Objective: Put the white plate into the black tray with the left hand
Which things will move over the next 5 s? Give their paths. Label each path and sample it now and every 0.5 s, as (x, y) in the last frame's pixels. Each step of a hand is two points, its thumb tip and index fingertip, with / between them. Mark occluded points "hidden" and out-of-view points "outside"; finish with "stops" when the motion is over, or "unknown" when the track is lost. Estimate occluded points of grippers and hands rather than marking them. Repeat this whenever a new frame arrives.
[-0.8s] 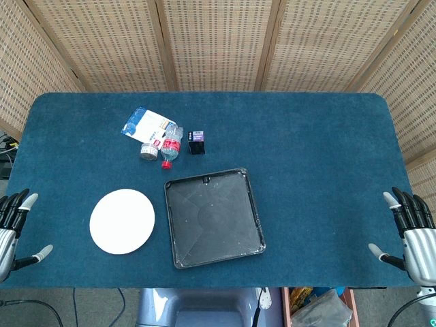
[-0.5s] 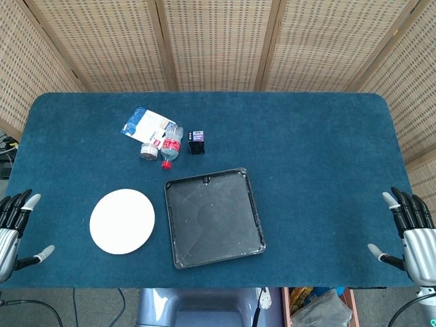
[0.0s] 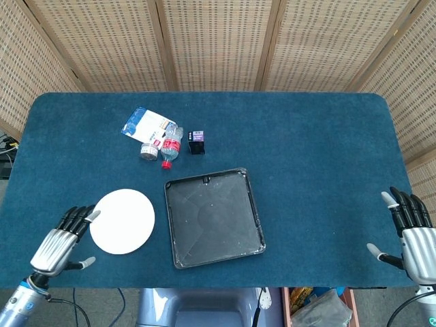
white plate: (122, 221) (122, 221) (122, 221) (122, 219) (120, 211) (114, 194) (146, 185) (210, 209) (216, 207) stops
left robot hand: (94, 259)/(99, 212) (105, 258)/(111, 222) (114, 256)/(121, 231) (112, 250)/(119, 231) (106, 234)/(111, 224) (98, 205)/(102, 201) (128, 194)/(133, 190) (197, 210)/(201, 208) (200, 221)/(207, 208) (185, 220)/(197, 190) (149, 214)/(161, 169)
right robot hand: (368, 245)/(383, 193) (369, 244)/(385, 192) (371, 244)/(387, 191) (370, 244)/(387, 191) (369, 245)/(385, 192) (367, 244)/(384, 192) (366, 243)/(381, 192) (363, 242)/(377, 190) (364, 241)/(378, 190) (363, 242)/(376, 190) (362, 243)/(374, 191)

